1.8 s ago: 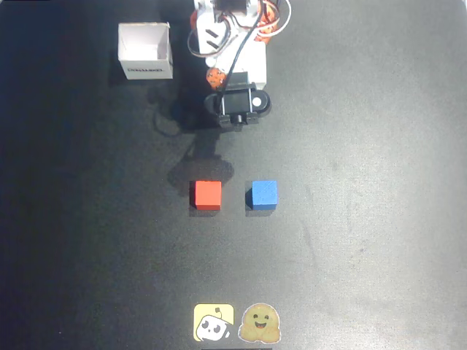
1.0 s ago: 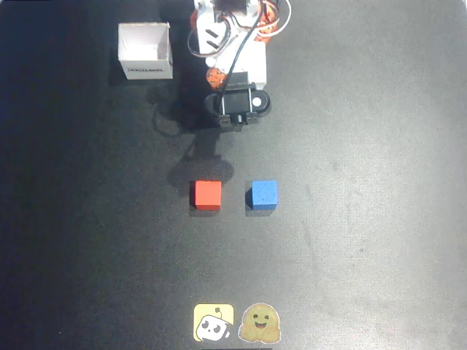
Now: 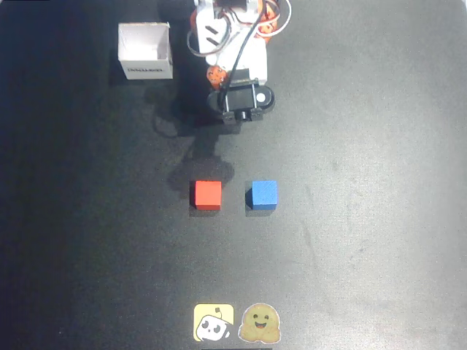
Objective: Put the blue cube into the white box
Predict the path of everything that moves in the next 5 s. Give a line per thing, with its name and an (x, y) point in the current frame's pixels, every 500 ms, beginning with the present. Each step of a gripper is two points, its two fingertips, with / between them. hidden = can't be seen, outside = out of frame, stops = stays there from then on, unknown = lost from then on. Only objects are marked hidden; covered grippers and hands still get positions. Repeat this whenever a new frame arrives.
blue cube: (264, 195) (264, 195) (264, 195) (264, 195) (268, 195) (264, 188) (217, 153) (153, 96) (142, 51) (142, 41) (140, 42)
gripper: (237, 124)/(237, 124) (243, 145)/(243, 145) (267, 190)/(266, 176) (276, 207)/(273, 183) (283, 214)/(281, 192) (280, 209)/(280, 196) (221, 165)/(229, 152) (117, 92)/(130, 83) (126, 58)/(139, 51) (123, 51)/(138, 44) (118, 45)/(133, 37)

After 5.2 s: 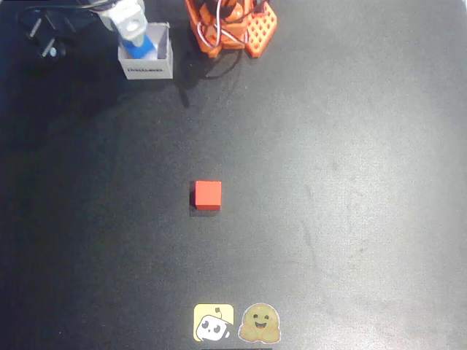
gripper: (118, 46)/(134, 37) (107, 49)/(111, 47) (144, 162)/(144, 161) (225, 171)/(225, 171) (235, 136)/(235, 136) (248, 134)/(248, 134) (246, 146)/(246, 146) (240, 137)/(240, 137) (239, 127)/(239, 126) stops

